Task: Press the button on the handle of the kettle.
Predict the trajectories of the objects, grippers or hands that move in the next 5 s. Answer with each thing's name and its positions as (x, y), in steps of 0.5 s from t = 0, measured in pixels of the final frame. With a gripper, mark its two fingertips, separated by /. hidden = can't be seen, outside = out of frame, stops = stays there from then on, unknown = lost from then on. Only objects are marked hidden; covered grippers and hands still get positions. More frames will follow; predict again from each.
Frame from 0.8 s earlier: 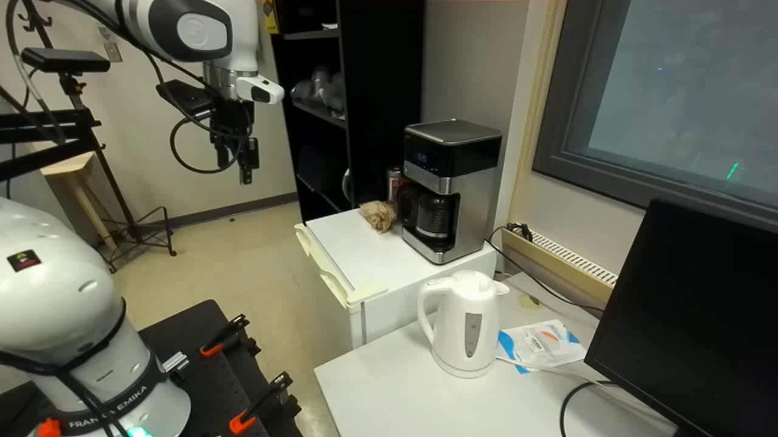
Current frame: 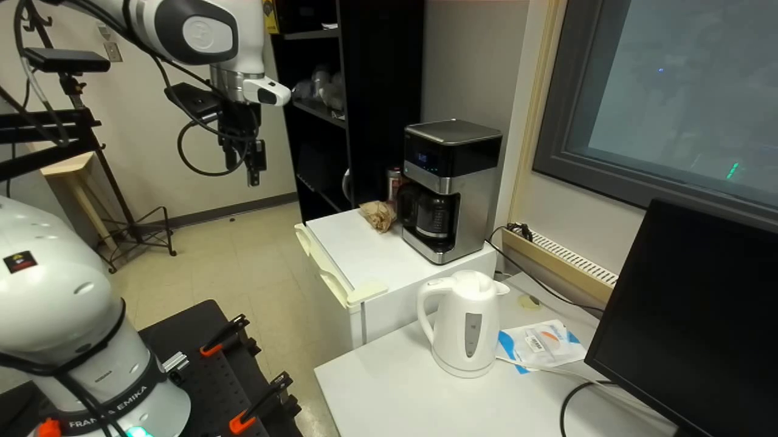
gripper: (255, 187)/(234, 171) (301, 202)/(284, 185) (344, 218)/(332, 201) (367, 236)/(365, 228) (388, 253)/(388, 252) (410, 264)/(410, 264) (430, 273)/(430, 272) (437, 277)/(437, 277) (442, 280)/(442, 280) (444, 278)/(444, 277) (434, 266)/(435, 266)

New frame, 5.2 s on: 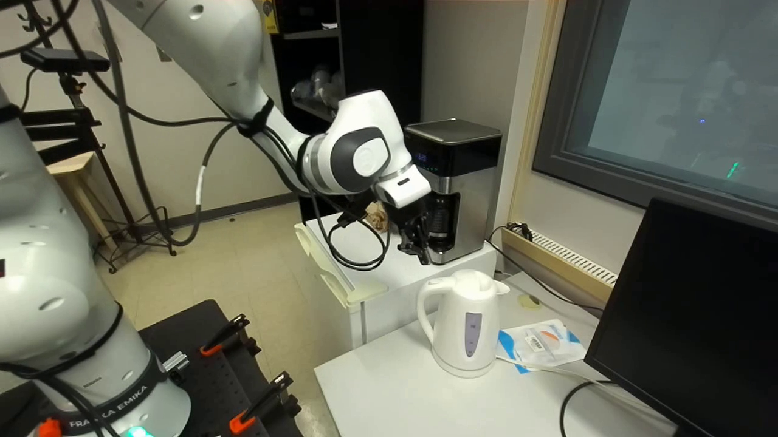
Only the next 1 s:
gripper: (428, 263)/(428, 262) (416, 256)/(416, 256) (406, 254)/(407, 254)

